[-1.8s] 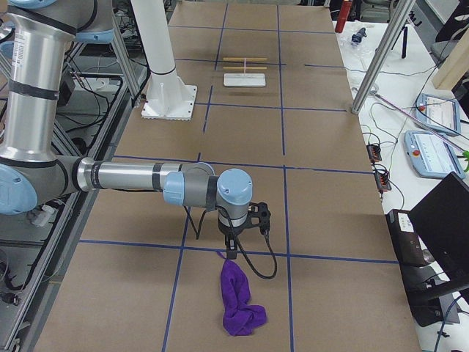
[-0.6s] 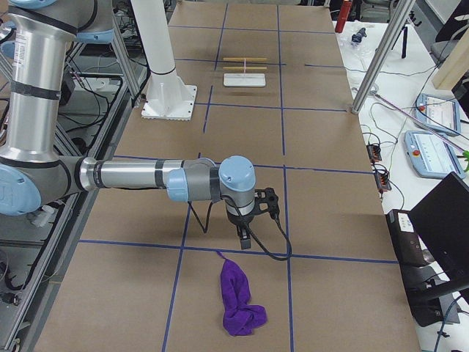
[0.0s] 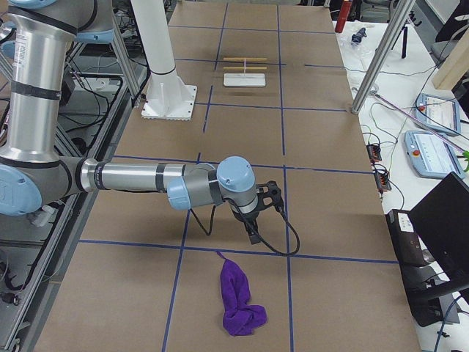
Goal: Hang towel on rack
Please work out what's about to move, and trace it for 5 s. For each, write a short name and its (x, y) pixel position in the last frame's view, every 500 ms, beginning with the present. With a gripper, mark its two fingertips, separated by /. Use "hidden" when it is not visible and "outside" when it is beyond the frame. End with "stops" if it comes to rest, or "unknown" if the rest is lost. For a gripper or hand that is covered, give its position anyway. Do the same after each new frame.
purple towel: (239, 302) (239, 302) (239, 302) (239, 302) (245, 287) (252, 270) (258, 252) (262, 204) (266, 157) (268, 117) (259, 103)
robot's left gripper: outside outside outside outside outside outside outside outside (290, 6)/(287, 10) (278, 36)/(281, 37) (270, 53)/(276, 54)
robot's right gripper: (248, 214)/(256, 239) (241, 234)/(252, 257) (233, 242)/(244, 262) (229, 262)/(241, 282) (231, 270)/(239, 281) (245, 261)/(245, 261) (268, 219)/(269, 220) (285, 154)/(285, 154) (281, 110)/(281, 110) (269, 81)/(269, 81) (256, 64)/(257, 64)

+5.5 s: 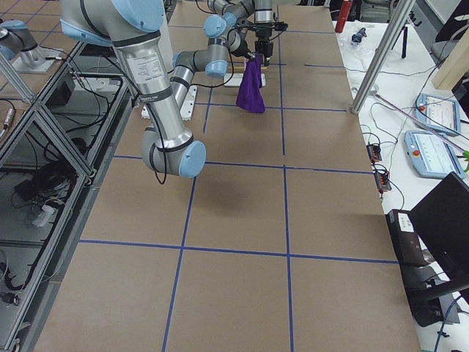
purple towel: (251, 88) (250, 88) (249, 87) (250, 85) (251, 78) (251, 71) (252, 64) (253, 66) stops
robot's left gripper: (261, 65)/(266, 66) (254, 73)/(259, 75) (255, 75)/(255, 75) (255, 75)/(255, 75) (253, 68)/(254, 68) (253, 58)/(253, 58) (254, 52)/(254, 52) (253, 52)/(253, 52) (255, 52)/(255, 52) (256, 52)/(256, 52) (262, 44)/(259, 48)
robot's right gripper: (253, 60)/(253, 60) (252, 57)/(253, 57) (252, 57)/(253, 57) (250, 59)/(252, 60) (246, 75)/(258, 82) (258, 104)/(271, 114) (268, 135)/(281, 146) (269, 156)/(283, 169) (269, 161)/(283, 175) (269, 163)/(283, 177) (264, 178)/(276, 194)

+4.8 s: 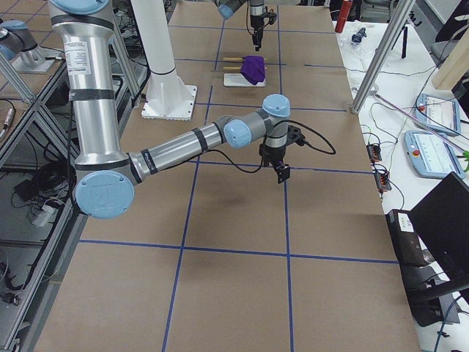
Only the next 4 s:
robot's left gripper: (259, 49)/(257, 52) (269, 30)/(264, 36) (270, 9)/(267, 15) outside/(262, 0) outside stops
robot's right gripper: (267, 167)/(280, 182) (259, 209)/(268, 230) (248, 236)/(250, 261) stops

